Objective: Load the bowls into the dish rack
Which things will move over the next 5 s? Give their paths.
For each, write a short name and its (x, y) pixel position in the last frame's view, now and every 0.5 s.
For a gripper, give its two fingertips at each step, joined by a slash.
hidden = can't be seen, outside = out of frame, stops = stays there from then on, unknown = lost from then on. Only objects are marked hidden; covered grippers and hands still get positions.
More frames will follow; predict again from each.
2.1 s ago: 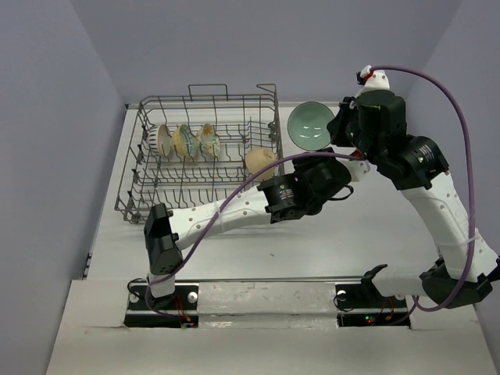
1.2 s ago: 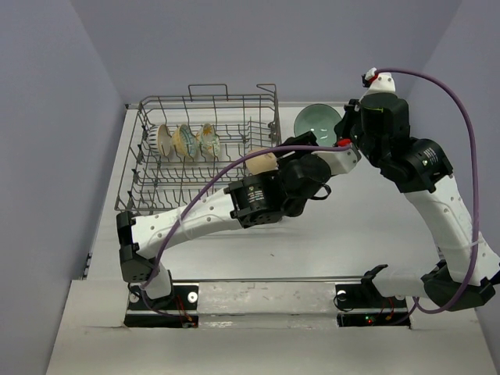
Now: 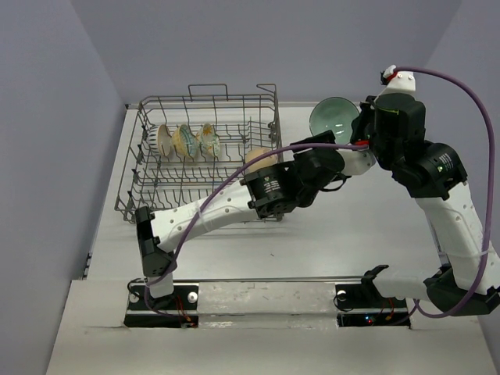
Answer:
pale green bowl: (334, 121) (328, 130) (329, 126) (328, 129) (326, 131) (326, 131) (328, 131) (329, 133) (327, 136) stops
robot's left gripper: (310, 138)/(321, 160) (311, 131)/(323, 158) (324, 153)/(329, 181) (325, 154)/(329, 179) (329, 153)/(333, 180) (325, 140)/(330, 166) (329, 141)/(333, 166) (330, 147)/(331, 153) (332, 152)/(332, 155) stops

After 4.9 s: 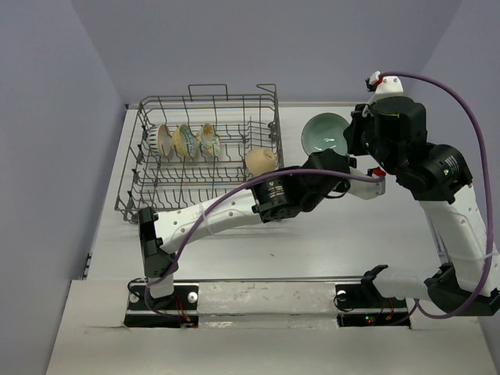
pale green bowl: (326, 137) (324, 136) (320, 134) (307, 133) (281, 128) (252, 131) (244, 155) (247, 174) (250, 182) (252, 180) (254, 180)
robot's left gripper: (330, 152)/(331, 155) (330, 152)/(330, 155) (327, 148)/(328, 151) (322, 149)/(323, 152) (305, 146)/(306, 149) (252, 131)/(254, 133) (254, 166)/(255, 167) (252, 168)/(253, 168) (254, 176)/(255, 175) (256, 173)/(257, 172) (260, 175)/(261, 174)
robot's right gripper: (348, 130)/(348, 130) (347, 130)/(348, 130) (343, 126)/(355, 126) (346, 124)/(371, 126) (375, 112)/(401, 120) (348, 120)/(372, 126) (312, 136)/(335, 139) (293, 144)/(314, 146) (287, 148)/(307, 149) stops

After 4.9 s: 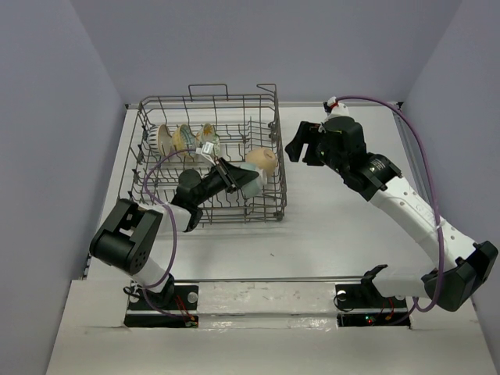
pale green bowl: (252, 180) (257, 180) (258, 183) (257, 183) (256, 185) (257, 186) (260, 185) (263, 184) (262, 182) (261, 184) (261, 187)
robot's left gripper: (258, 173)/(258, 173) (264, 174)/(265, 174) (264, 177)/(265, 176) (264, 176)/(265, 176) (263, 180)/(264, 179) (263, 180)/(264, 180) (261, 180)/(264, 179) (258, 181)/(262, 178) (253, 178)/(258, 176) (250, 178)/(255, 176) (245, 184)/(251, 182)
robot's right gripper: (286, 147)/(306, 149) (286, 150)/(306, 151) (286, 150)/(306, 151) (284, 151)/(304, 153) (283, 153)/(303, 154) (275, 155)/(295, 155) (276, 155)/(291, 155) stops

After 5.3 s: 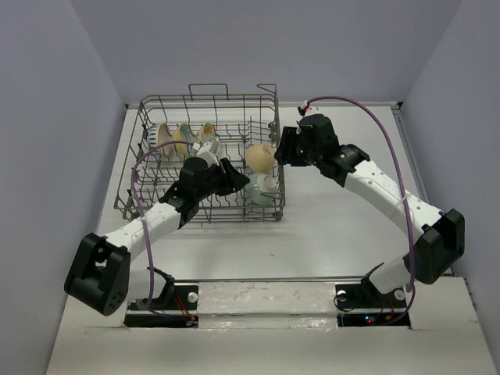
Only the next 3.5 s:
robot's left gripper: (241, 181)/(249, 179) (229, 152)/(240, 152) (211, 148)/(228, 148) (186, 130)/(214, 129) (176, 129)/(206, 128) stops
robot's right gripper: (276, 154)/(289, 155) (275, 153)/(292, 153) (273, 141)/(299, 142) (303, 129)/(330, 132) (331, 133)/(358, 138) (326, 135)/(354, 139) (328, 137)/(356, 141) (329, 140)/(357, 145)

